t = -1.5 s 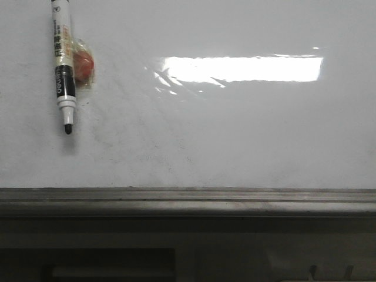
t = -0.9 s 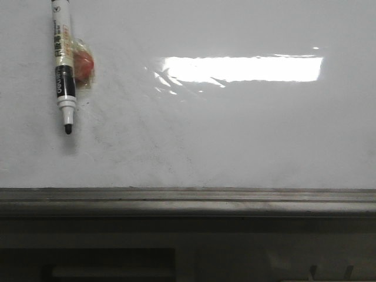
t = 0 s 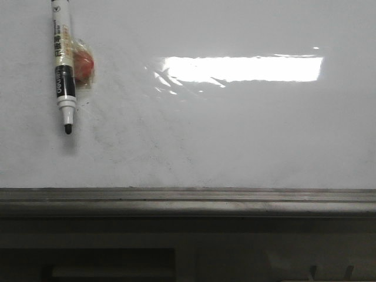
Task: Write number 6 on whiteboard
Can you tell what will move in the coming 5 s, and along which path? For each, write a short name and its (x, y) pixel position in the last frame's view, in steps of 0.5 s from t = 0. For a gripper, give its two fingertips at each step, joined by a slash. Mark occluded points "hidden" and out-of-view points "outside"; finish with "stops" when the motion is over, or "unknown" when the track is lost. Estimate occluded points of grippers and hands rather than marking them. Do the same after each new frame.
whiteboard marker with taped red magnet: (66, 60) (66, 60) (66, 60) (66, 60) (73, 58) (85, 55) (96, 52) (99, 68) (102, 85) (119, 89) (189, 39)
left gripper: outside outside outside (67, 52)/(22, 80) (75, 63)/(36, 85) (87, 81)/(59, 93) (100, 99)/(82, 101) (100, 113)/(84, 113) (101, 128)/(85, 125) (101, 140)/(86, 135) outside
right gripper: outside outside outside outside outside outside (352, 15)/(375, 36) (267, 28)/(291, 47) (182, 42)/(206, 58) (115, 53)/(138, 66) outside

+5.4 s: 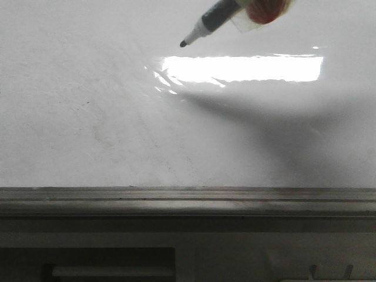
whiteboard marker with taped red magnet: (246, 0) (235, 31) (260, 45) (248, 57) (220, 64) (176, 38) (163, 36) (136, 23) (102, 5) (48, 31) (68, 50)
left gripper: outside outside outside outside outside (73, 39)/(38, 46) (139, 73)/(112, 71) (134, 63)/(115, 56) (107, 40)/(96, 29) (61, 68)/(50, 74) (80, 87)/(67, 94)
right gripper: outside (248, 20)/(264, 31) (278, 21)/(293, 31) (266, 32)/(281, 42) (239, 33)/(256, 45) (200, 6)/(217, 13) (189, 0)/(207, 9) outside outside (334, 6)/(360, 27) (331, 7)/(358, 27)

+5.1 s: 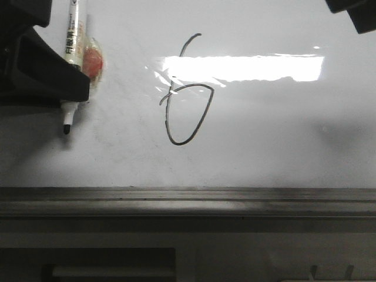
left gripper: (88, 89)/(73, 95) (102, 81)/(64, 95) (96, 49)/(40, 70) outside outside outside outside outside outside outside outside
right gripper: (331, 7)/(358, 28) (330, 6)/(357, 27) (334, 12)/(360, 33) (352, 0)/(372, 15) outside outside outside outside outside outside outside

